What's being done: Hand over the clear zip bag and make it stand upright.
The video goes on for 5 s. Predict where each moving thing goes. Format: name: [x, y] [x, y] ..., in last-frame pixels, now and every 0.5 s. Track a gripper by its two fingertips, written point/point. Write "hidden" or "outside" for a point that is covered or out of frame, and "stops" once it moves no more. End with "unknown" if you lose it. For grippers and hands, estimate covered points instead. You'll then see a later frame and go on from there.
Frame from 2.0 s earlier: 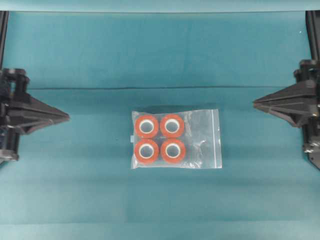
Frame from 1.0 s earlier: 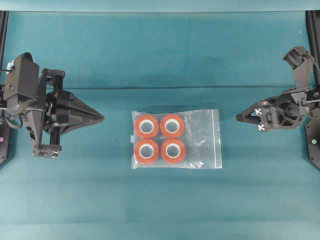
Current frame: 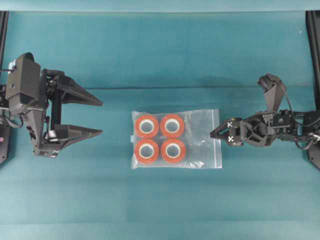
clear zip bag with orange tape rolls: [177, 139] [177, 139] [177, 139] [177, 139] [176, 139] [175, 138] [173, 137] [172, 130] [170, 123] [170, 114] [169, 109]
robot's left gripper: [106, 100]/[105, 135] [105, 99]/[105, 134] [105, 99]/[105, 133] [105, 98]/[105, 133] [105, 97]/[105, 132] [105, 97]/[105, 132] [105, 98]/[105, 132] [105, 98]/[105, 132] [103, 98]/[103, 132] [102, 96]/[102, 130] [101, 96]/[101, 130]
robot's right gripper: [209, 134]/[226, 135] [196, 134]/[215, 134] [192, 136]/[211, 137] [197, 139]/[215, 140] [192, 138]/[209, 139] [201, 135]/[203, 135] [197, 136]/[198, 135] [193, 124]/[194, 123] [180, 108]/[181, 107] [168, 105]/[169, 103] [163, 97]/[164, 95]

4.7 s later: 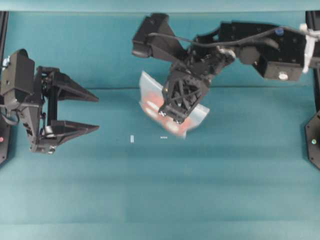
clear zip bag with orange tape rolls: [170, 108] [168, 111] [170, 114] [170, 122] [169, 123] [169, 125] stops
robot's left gripper: [102, 96]/[102, 130] [101, 96]/[102, 130] [101, 95]/[102, 129] [101, 95]/[102, 129] [101, 95]/[102, 129] [101, 95]/[102, 129] [101, 94]/[102, 128] [106, 104]/[105, 138] [105, 111]/[104, 145] [118, 118]/[118, 150] [132, 117]/[135, 148]
robot's right gripper: [165, 99]/[166, 97] [165, 97]/[165, 94] [166, 106]/[167, 103] [166, 115]/[166, 112] [165, 115]/[165, 113] [165, 115]/[165, 113] [165, 120]/[164, 117] stops

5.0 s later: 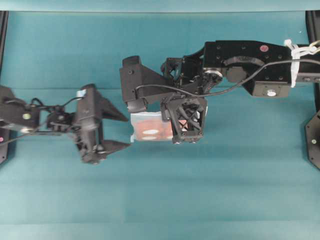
robot's left gripper: [133, 116]/[136, 148] [154, 116]/[158, 146] [158, 118]/[162, 147] [160, 127]/[161, 135] stops
robot's right gripper: [163, 118]/[163, 116] [164, 119]/[163, 116] [165, 119]/[165, 117] [164, 119]/[164, 116] [164, 119]/[164, 116] [166, 126]/[164, 110] [169, 134]/[167, 100] [184, 128]/[184, 92] [205, 122]/[206, 85] [218, 122]/[220, 85] [220, 123]/[221, 86]

